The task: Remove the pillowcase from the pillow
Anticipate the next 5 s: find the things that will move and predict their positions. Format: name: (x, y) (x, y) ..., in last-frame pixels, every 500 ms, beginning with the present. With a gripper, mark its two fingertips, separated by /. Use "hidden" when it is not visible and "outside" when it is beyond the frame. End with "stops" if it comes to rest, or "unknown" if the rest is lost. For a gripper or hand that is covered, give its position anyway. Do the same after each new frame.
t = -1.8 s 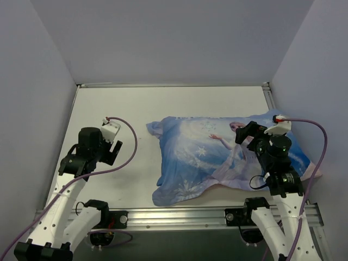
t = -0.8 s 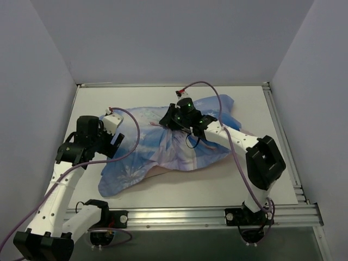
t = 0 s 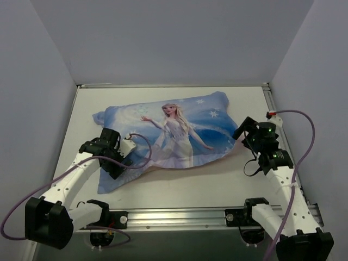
blue and pink printed pillowcase: (164, 136) (170, 128) (176, 132) (162, 153) (157, 144) (157, 139) (143, 131) (137, 128) stops
robot's left gripper: (105, 164)/(117, 177) (110, 159)/(110, 159) (72, 117)/(72, 117) (87, 94)/(101, 101) (101, 91)/(119, 101) (117, 132)/(126, 140) (122, 108)/(136, 122) (164, 130)/(169, 142) (155, 124)/(156, 125) (147, 118)/(147, 118) (147, 115)/(147, 115)
robot's right gripper: (234, 131)/(251, 141) (234, 143)/(234, 143) (283, 98)/(283, 98) (228, 118)/(234, 123) (220, 124)/(233, 129) (205, 146)/(213, 149) (190, 141)/(200, 143) (185, 137)/(195, 140) (181, 137)/(190, 140) (168, 122)/(181, 125) (167, 121)/(175, 122)

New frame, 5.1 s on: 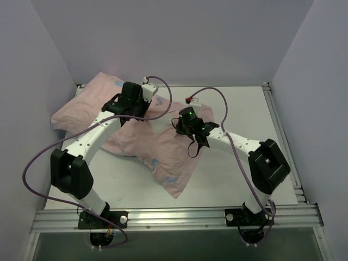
blue and pink printed pillowcase: (136, 128) (136, 127) (136, 128) (136, 128) (138, 129) (137, 132) (128, 139) (127, 138) (127, 138) (126, 138) (125, 134)
white pillow: (132, 122) (136, 122) (136, 122) (136, 122) (136, 124) (135, 128) (127, 134) (126, 134) (126, 134) (126, 134) (126, 129)
robot's left gripper: (143, 114)/(143, 114) (135, 117)/(135, 117) (164, 106)/(175, 123) (186, 127)/(191, 140) (185, 128)/(186, 130) (173, 136)/(173, 136) (168, 140)/(169, 140) (167, 139)/(167, 139) (167, 137)/(167, 138) (166, 137)/(166, 137) (160, 133)/(160, 133)
robot's right gripper: (178, 126)/(179, 126) (207, 138)/(207, 138) (197, 143)/(197, 143) (200, 144)/(200, 144) (202, 142)/(202, 142) (203, 140)/(203, 140) (196, 120)/(206, 120) (175, 130)/(185, 130) (174, 124)/(184, 123) (175, 128)/(176, 128) (196, 126)/(196, 126)

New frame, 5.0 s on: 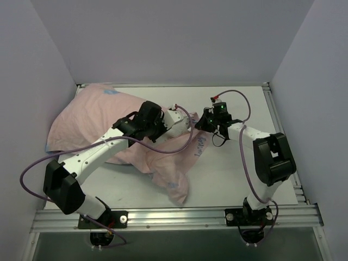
blue and pink printed pillowcase: (125, 134) (125, 127) (130, 125) (130, 124) (129, 122) (125, 122) (124, 123) (124, 124) (121, 124) (122, 121) (115, 119)
white pillow: (126, 129) (128, 120) (135, 118) (135, 117) (135, 116) (134, 115) (132, 116) (132, 117) (129, 120) (129, 116) (125, 113)
robot's left gripper: (160, 133)/(160, 133) (165, 107)/(166, 107) (173, 100)/(173, 100) (177, 99)/(177, 99) (174, 95)/(174, 95) (166, 84)/(166, 84) (167, 90)/(168, 90) (168, 95)/(168, 95) (140, 93)/(156, 106) (102, 140)/(117, 151) (147, 133)/(161, 146)
robot's right gripper: (196, 126)/(196, 126) (186, 128)/(188, 128) (199, 114)/(211, 115) (175, 111)/(187, 111) (180, 127)/(185, 127) (187, 144)/(189, 145) (182, 115)/(196, 111) (163, 123)/(176, 119) (164, 124)/(165, 123) (164, 118)/(165, 118) (160, 106)/(161, 106)

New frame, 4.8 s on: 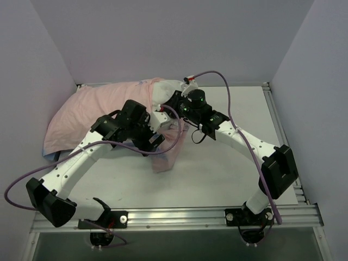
blue and pink printed pillowcase: (115, 119) (115, 119) (114, 119) (133, 122) (144, 125) (139, 125) (134, 125) (123, 130) (120, 136) (120, 138) (123, 141)
white pillow: (125, 113) (125, 113) (129, 114) (154, 121) (163, 131) (161, 136) (161, 138) (158, 139) (157, 144) (158, 146) (160, 146)
robot's left gripper: (144, 136)/(154, 152) (152, 134)/(166, 140) (148, 134)/(148, 134) (108, 124)/(108, 124) (104, 128)/(110, 130) (178, 118)/(185, 133) (189, 122)/(191, 126) (160, 100)/(160, 100) (158, 110)/(158, 110) (159, 110)/(159, 110) (147, 107)/(147, 107)
robot's right gripper: (159, 107)/(160, 107) (160, 106)/(161, 106) (162, 106)/(163, 106) (203, 125)/(203, 126) (199, 150)/(199, 150) (193, 167)/(194, 167) (194, 170)/(195, 170) (195, 170)/(196, 170) (191, 154)/(206, 156) (174, 132)/(191, 130) (185, 131)/(186, 130)

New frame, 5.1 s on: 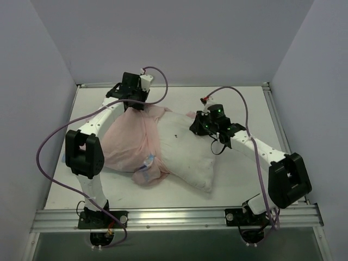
blue and pink printed pillowcase: (124, 143) (128, 145) (130, 145) (135, 142) (129, 134) (130, 129) (135, 123) (144, 103) (148, 97) (101, 116) (95, 115)
white pillow: (161, 147) (165, 148) (172, 148) (173, 145) (172, 141) (172, 138) (170, 136) (173, 121) (184, 111) (135, 124) (127, 125)
robot's left gripper: (142, 106)/(142, 106) (125, 103)/(140, 109) (69, 132)/(86, 143) (81, 166)/(89, 171) (51, 144)/(51, 144) (60, 110)/(60, 110) (83, 89)/(83, 89) (72, 52)/(72, 52) (51, 41)/(51, 41) (14, 26)/(14, 26) (45, 34)/(45, 34)
robot's right gripper: (192, 129)/(192, 129) (201, 132)/(201, 132) (203, 130)/(204, 130) (202, 129)/(203, 129) (207, 126)/(207, 126) (214, 119)/(224, 120) (184, 126)/(186, 125) (185, 132)/(185, 132) (217, 115)/(217, 115) (238, 135)/(241, 135) (179, 132)/(193, 120)

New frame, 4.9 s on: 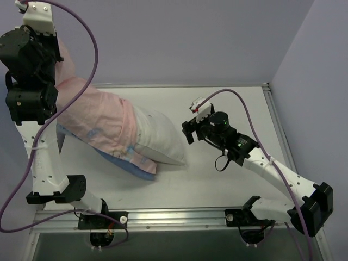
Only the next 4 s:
blue and pink printed pillowcase: (94, 117) (99, 107) (112, 100) (133, 91) (128, 88) (102, 111) (80, 135) (102, 133) (110, 135)
white pillow: (126, 126) (130, 122) (146, 114) (171, 102) (186, 97) (206, 108) (223, 119) (213, 110) (205, 109)
robot's left gripper: (46, 35)/(46, 35) (44, 34)/(44, 34) (44, 35)/(44, 35) (43, 39)/(43, 39) (35, 59)/(35, 59) outside (56, 43)/(56, 43) (110, 83)/(127, 90) (89, 119)/(108, 126)
robot's right gripper: (183, 129)/(198, 118) (152, 158)/(160, 141) (155, 139)/(165, 127) (184, 115)/(185, 115) (229, 103)/(230, 103) (256, 115)/(257, 115) (256, 117)/(257, 118) (234, 118)/(246, 122) (227, 112)/(246, 117)

